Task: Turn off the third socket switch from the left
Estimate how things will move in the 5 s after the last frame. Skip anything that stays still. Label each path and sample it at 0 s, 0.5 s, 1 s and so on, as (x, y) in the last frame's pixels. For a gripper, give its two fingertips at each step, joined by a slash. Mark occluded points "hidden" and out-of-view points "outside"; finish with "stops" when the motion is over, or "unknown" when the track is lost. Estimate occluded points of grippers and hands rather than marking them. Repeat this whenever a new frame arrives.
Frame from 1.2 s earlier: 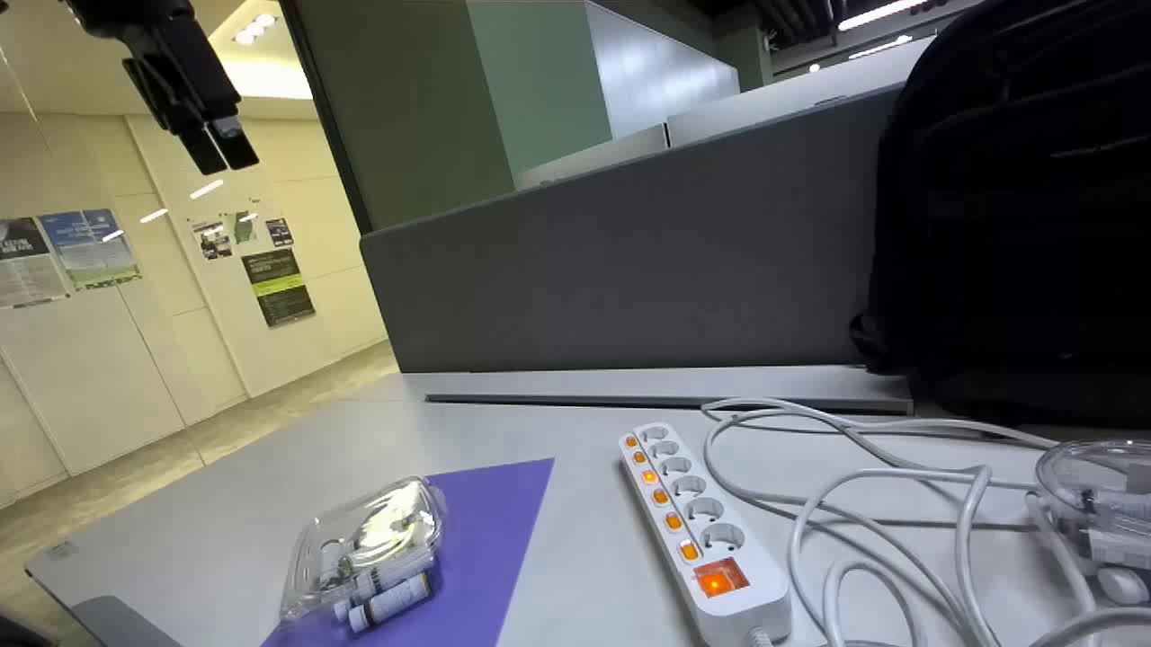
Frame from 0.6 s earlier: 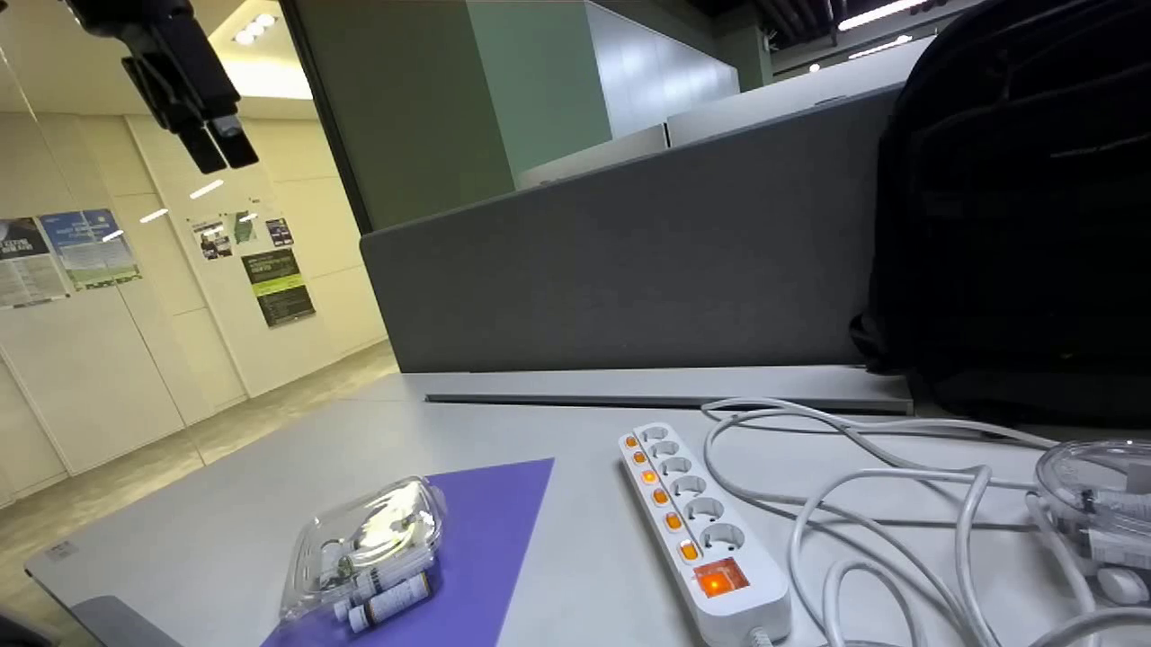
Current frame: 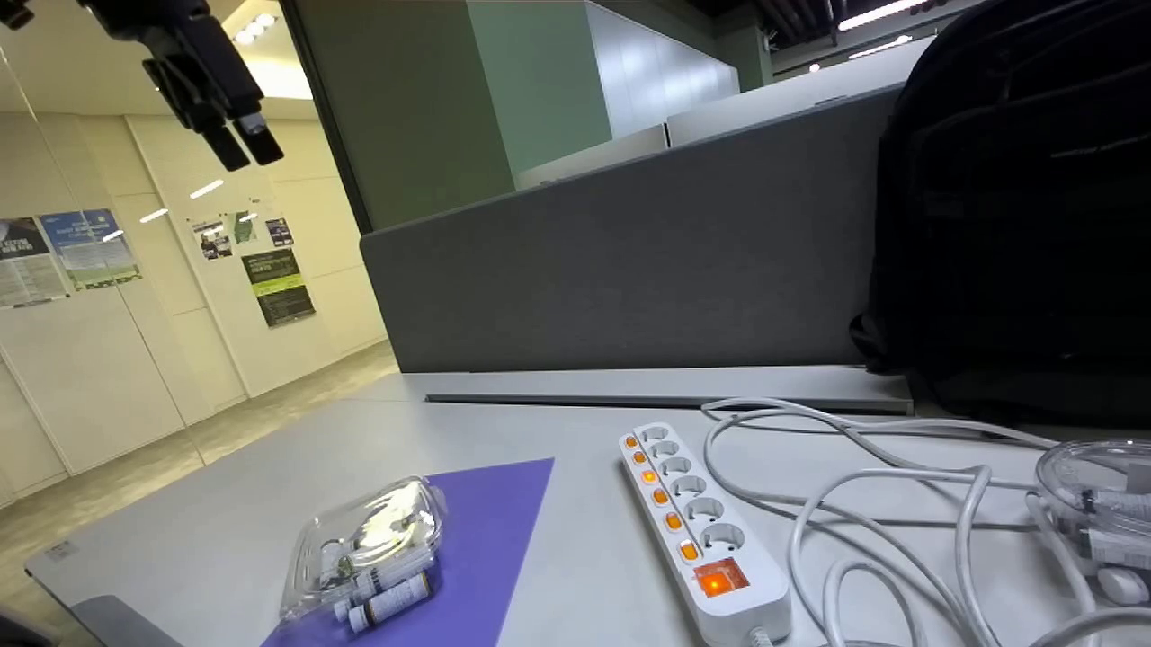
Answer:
gripper: (272, 157)/(240, 164) (386, 181)/(353, 184) (472, 243)/(445, 243) (532, 290)/(524, 288) (563, 329)/(563, 329) (579, 356)/(579, 356) (586, 364)/(586, 363) (614, 414)/(613, 414) (630, 447)/(629, 447) (639, 456)/(639, 456) (647, 466)/(647, 466)

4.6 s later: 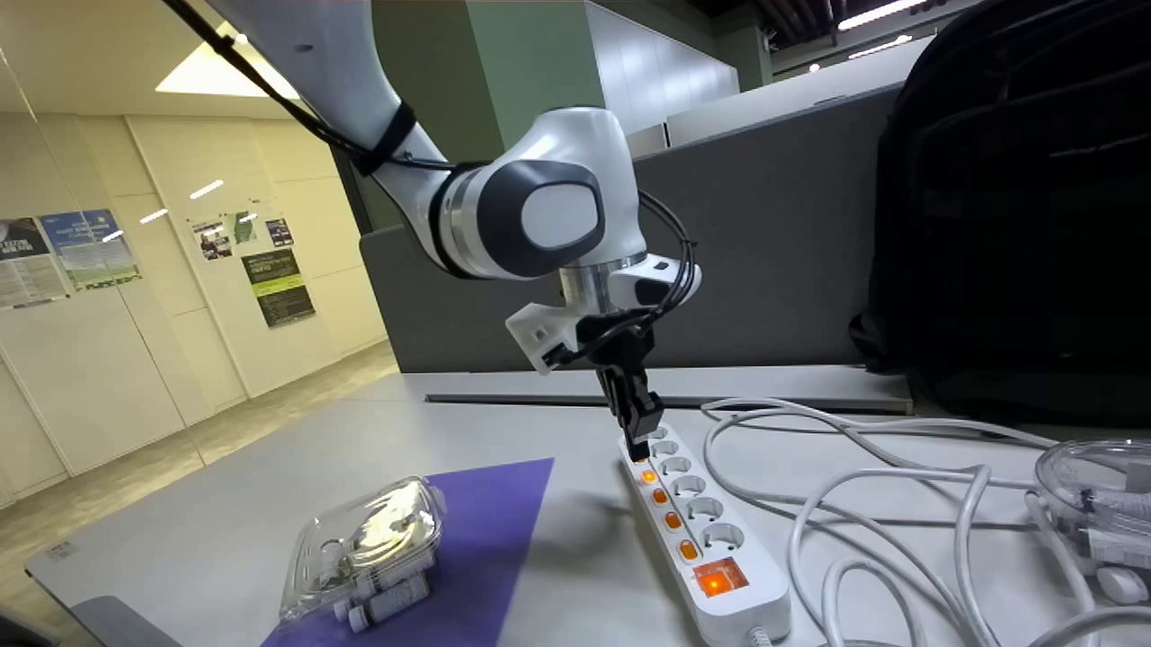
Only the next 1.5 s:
gripper: (641, 457)/(641, 456) (648, 470)/(647, 469) (649, 476)/(648, 475) (650, 479)/(649, 478)

